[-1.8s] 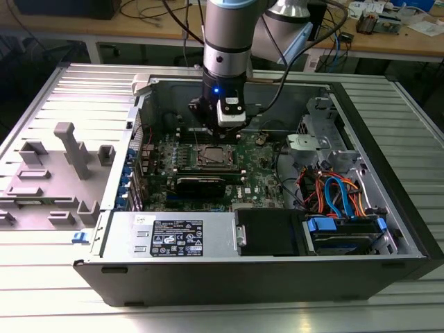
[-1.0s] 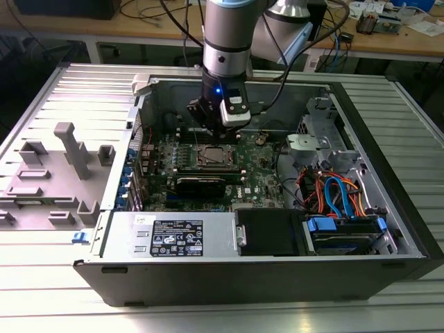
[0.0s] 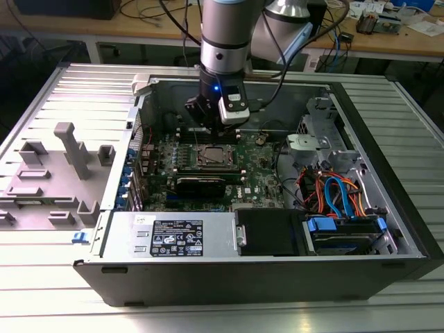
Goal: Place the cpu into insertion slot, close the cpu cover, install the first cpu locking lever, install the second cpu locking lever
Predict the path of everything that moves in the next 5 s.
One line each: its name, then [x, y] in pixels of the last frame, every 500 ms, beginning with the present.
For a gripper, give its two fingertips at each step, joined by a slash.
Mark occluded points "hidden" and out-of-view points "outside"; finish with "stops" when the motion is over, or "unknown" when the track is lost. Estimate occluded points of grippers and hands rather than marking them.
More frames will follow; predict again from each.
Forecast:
gripper: [215, 141]/[214, 141] [212, 141]/[212, 141] [212, 141]/[212, 141] [212, 141]/[212, 141] [213, 141]/[212, 141] [212, 141]/[212, 141] [211, 140]/[210, 140] [210, 137]/[209, 137] [207, 137]/[207, 137] [201, 137]/[201, 137] [196, 136]/[196, 136]

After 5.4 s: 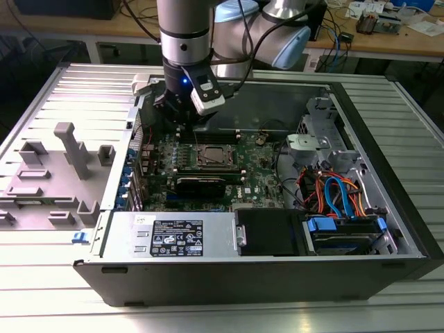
gripper: [190, 136]/[190, 136] [189, 136]/[189, 136] [189, 136]/[189, 136] [188, 136]/[188, 136] [188, 135]/[187, 135] [188, 133]/[187, 133] [188, 131]/[188, 131] [188, 130]/[188, 130] stops

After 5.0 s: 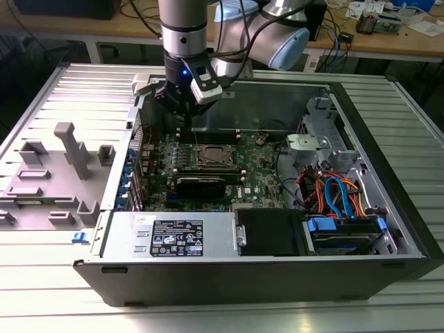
metal CPU locking lever: [196, 137] [200, 138] [205, 138] [210, 138] stops
gripper: [189, 127]/[188, 127] [192, 127]/[192, 127] [195, 127]/[195, 127] [198, 127]/[197, 127] [200, 127]/[199, 127] [201, 127]/[201, 127] [201, 127]/[201, 127] [202, 128]/[201, 128] [203, 130]/[203, 130] [205, 131]/[205, 131] [207, 132]/[207, 132]

